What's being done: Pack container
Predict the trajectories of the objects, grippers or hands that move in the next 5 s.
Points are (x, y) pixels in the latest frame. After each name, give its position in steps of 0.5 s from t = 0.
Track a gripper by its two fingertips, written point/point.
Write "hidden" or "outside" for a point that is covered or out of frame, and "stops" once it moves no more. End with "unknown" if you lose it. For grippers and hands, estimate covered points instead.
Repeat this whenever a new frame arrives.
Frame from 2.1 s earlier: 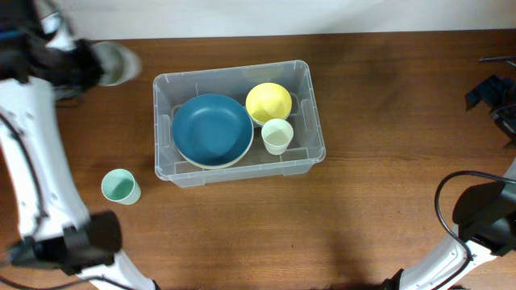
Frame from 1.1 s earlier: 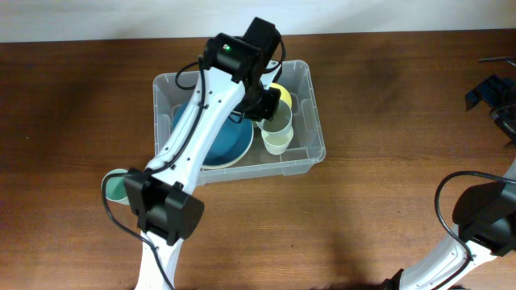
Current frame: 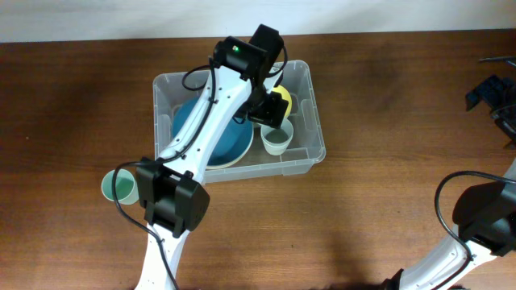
mint green cup: (121, 187) (121, 187) (121, 187) (121, 187) (121, 187) (121, 187) (120, 188) (105, 167) (114, 118) (217, 118) (265, 118)
robot's left gripper: (245, 115)/(276, 124) (131, 82)/(174, 73) (40, 176)/(70, 133) (65, 217)/(84, 173) (81, 217)/(99, 178) (98, 226)/(117, 189) (109, 217)/(116, 203) (106, 206)/(106, 206) (119, 89)/(119, 89) (242, 109)/(242, 109) (251, 117)/(251, 117)

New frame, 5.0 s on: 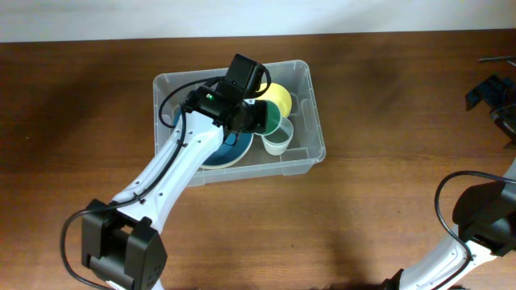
mint green cup: (265, 118) (272, 121) (277, 130) stops
robot's left gripper: (252, 117)/(252, 117) (259, 119)/(259, 119) (244, 119)/(276, 124) (225, 115)/(263, 120) (216, 120)/(255, 126) (220, 111)/(256, 127) (189, 102)/(227, 118) (148, 153)/(191, 163) (133, 174)/(178, 177) (133, 183)/(177, 185) (133, 183)/(177, 185)

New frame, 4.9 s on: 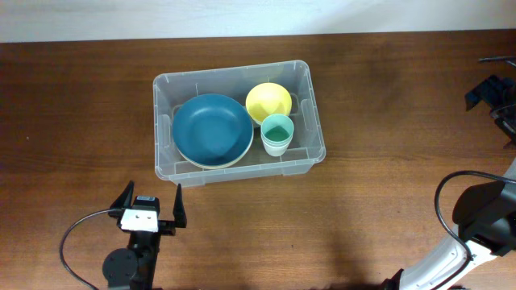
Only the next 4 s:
robot's right gripper: (471, 110)/(502, 143) (471, 110)/(502, 143) (471, 110)/(502, 143) (474, 100)/(505, 133) (414, 63)/(460, 79) (381, 148)/(430, 149) (367, 166)/(413, 162) (360, 173)/(406, 167) (355, 179)/(399, 173)

